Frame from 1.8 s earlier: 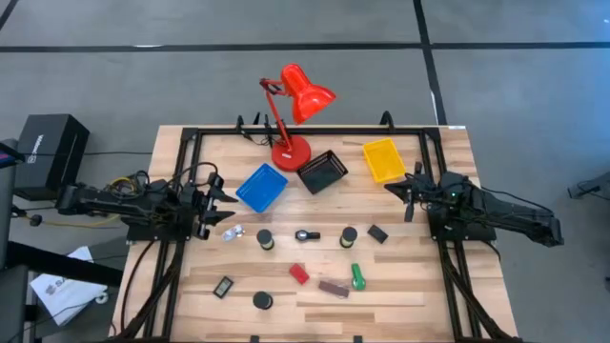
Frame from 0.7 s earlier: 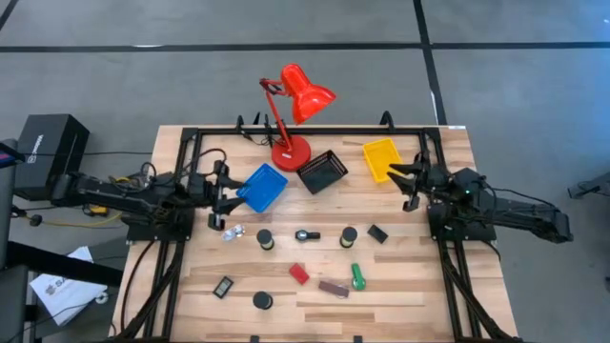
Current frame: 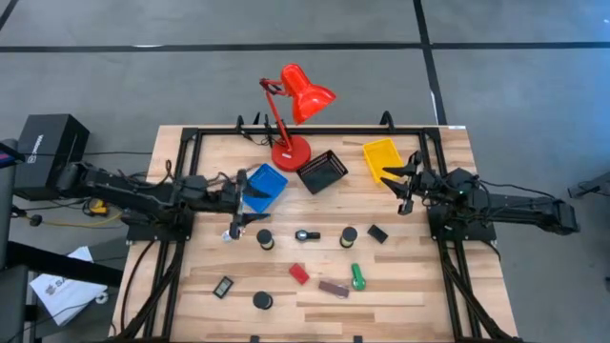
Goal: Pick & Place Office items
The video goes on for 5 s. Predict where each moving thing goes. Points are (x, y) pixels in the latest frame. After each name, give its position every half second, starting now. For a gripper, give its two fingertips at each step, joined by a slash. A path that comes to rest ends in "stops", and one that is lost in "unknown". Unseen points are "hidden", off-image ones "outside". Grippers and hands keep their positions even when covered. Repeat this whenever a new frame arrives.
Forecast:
silver wristwatch: (233, 232) (233, 232) (233, 232) (233, 232) (233, 232) (233, 232) (233, 232) (238, 226) (248, 204) hidden hidden
robot's left gripper: (272, 199)/(271, 216) (278, 216)/(276, 231) (270, 200)/(271, 213) (231, 219)/(236, 226) (226, 225)/(233, 236) (228, 228)/(232, 237) (230, 231)/(231, 235) (239, 227)/(241, 230) (249, 198)/(251, 202) (253, 179)/(257, 183) (256, 182)/(261, 187)
robot's right gripper: (380, 177)/(382, 169) (377, 184)/(379, 176) (383, 176)/(385, 167) (384, 168)/(388, 159) (386, 162)/(389, 155) (389, 154)/(392, 148) stops

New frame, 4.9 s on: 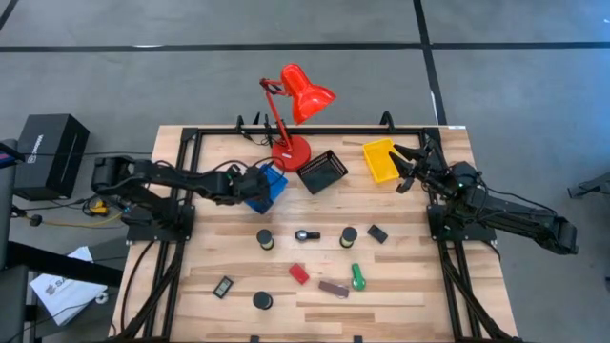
robot's left gripper: (257, 183)/(261, 188) (257, 179)/(264, 185) (270, 163)/(276, 170) (267, 157)/(272, 163) (267, 154)/(272, 159) stops
robot's right gripper: (389, 151)/(393, 145) (389, 152)/(393, 146) (374, 170)/(377, 162) (370, 206)/(374, 194) (378, 232)/(383, 220) (373, 237)/(378, 225) (374, 237)/(380, 226) (375, 239)/(380, 228) (378, 238)/(382, 229) (368, 216)/(371, 208) (334, 168)/(339, 160)

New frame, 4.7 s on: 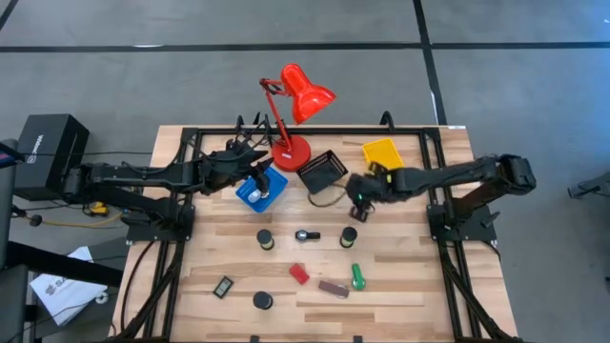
robot's right gripper: (352, 194)/(356, 186) (325, 165)/(330, 157) (320, 173)/(326, 167) (318, 171)/(325, 162) (321, 179)/(327, 168) (330, 195)/(335, 182) (351, 213)/(356, 201) (359, 215)/(361, 205) (355, 238)/(354, 226) (344, 232)/(343, 221) (344, 242)/(341, 225)

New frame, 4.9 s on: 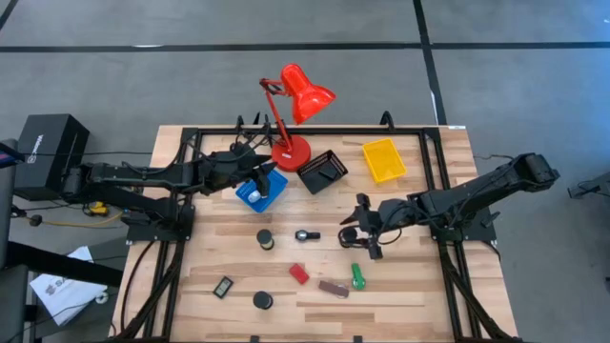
small bottle with black cap: (348, 237) (348, 237) (348, 237) (348, 236) (348, 227) (353, 203) (371, 165) (378, 155) (382, 152) stops
robot's right gripper: (343, 242)/(340, 225) (342, 245)/(339, 229) (342, 244)/(341, 228) (343, 243)/(342, 229) (343, 233)/(342, 220) (345, 218)/(344, 204) (368, 182)/(369, 169) (377, 149)/(384, 138) (381, 147)/(389, 140) (375, 143)/(385, 138) (375, 145)/(387, 140)

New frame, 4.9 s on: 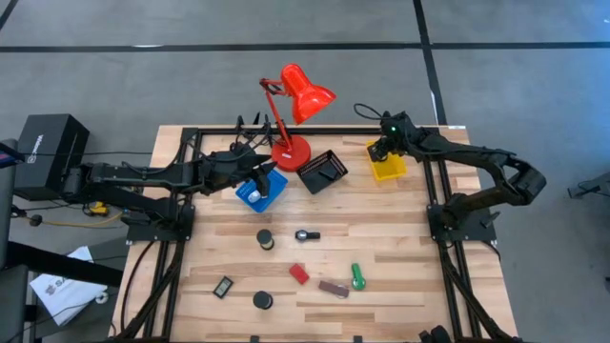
black wristwatch: (307, 235) (307, 235) (307, 235) (307, 235) (307, 235) (307, 235) (307, 235) (307, 235) (307, 235) (307, 232) (296, 207)
robot's left gripper: (272, 156)/(277, 162) (272, 156)/(277, 162) (272, 157)/(277, 162) (272, 156)/(277, 162) (278, 164)/(282, 170) (288, 189)/(289, 198) (323, 203)/(322, 215) (322, 227)/(321, 239) (316, 232)/(315, 242) (314, 233)/(314, 238) (299, 202)/(299, 207)
robot's right gripper: (375, 144)/(385, 139) (376, 141)/(390, 135) (378, 140)/(392, 134) (365, 144)/(377, 134) (355, 188)/(360, 172) (350, 199)/(354, 182) stops

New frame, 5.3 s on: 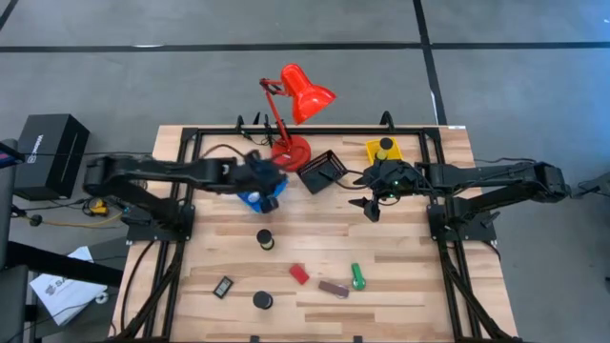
black wristwatch: (278, 179) (261, 179) stops
robot's left gripper: (278, 177)/(279, 181) (260, 180)/(262, 183) (262, 175)/(265, 178) (266, 174)/(268, 178) (266, 178)/(269, 182) (266, 185)/(269, 189) (268, 179)/(273, 186) (269, 180)/(270, 182) (268, 184)/(268, 184) (266, 185)/(266, 185) (272, 183)/(272, 183)

